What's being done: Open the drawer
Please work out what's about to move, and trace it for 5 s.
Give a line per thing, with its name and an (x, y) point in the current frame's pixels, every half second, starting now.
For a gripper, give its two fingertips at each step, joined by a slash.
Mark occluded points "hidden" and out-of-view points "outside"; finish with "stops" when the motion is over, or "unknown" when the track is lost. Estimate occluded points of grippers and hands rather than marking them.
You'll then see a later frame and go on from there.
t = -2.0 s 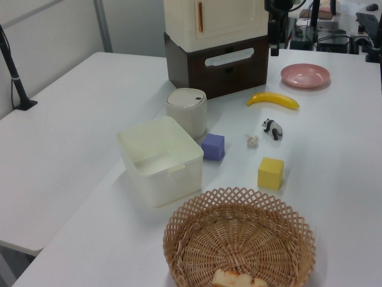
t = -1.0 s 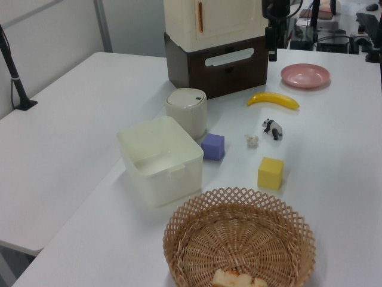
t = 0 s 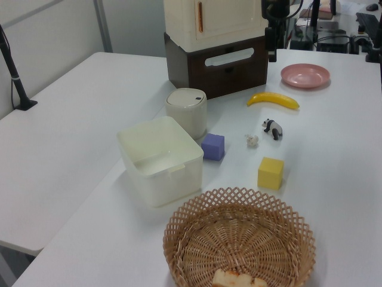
gripper: (280, 49)/(273, 61) (280, 49)/(273, 61) (279, 48)/(272, 60) (277, 47)/(270, 59) (281, 40)/(275, 52) (290, 33)/(288, 43) (271, 31)/(280, 43) (265, 34)/(277, 45) (250, 44)/(261, 58) (238, 52)/(245, 70) (232, 56)/(237, 73)

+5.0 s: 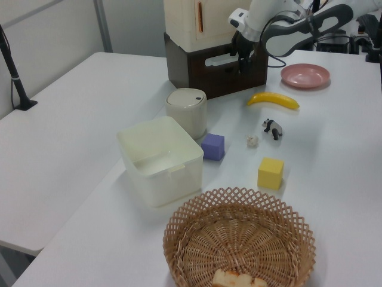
brown drawer with white handle: (229, 63) (229, 63) (229, 63) (229, 63) (231, 64) (234, 66) (237, 67) stops
gripper: (232, 56)/(237, 74) (233, 56)/(237, 70) (234, 59)/(235, 63) (235, 60)/(236, 64) (239, 65)/(241, 69) (245, 70)/(246, 74) (251, 73)/(253, 77) (255, 76)/(257, 80) (259, 83)/(262, 89) (272, 88)/(270, 95) (279, 61)/(272, 75)

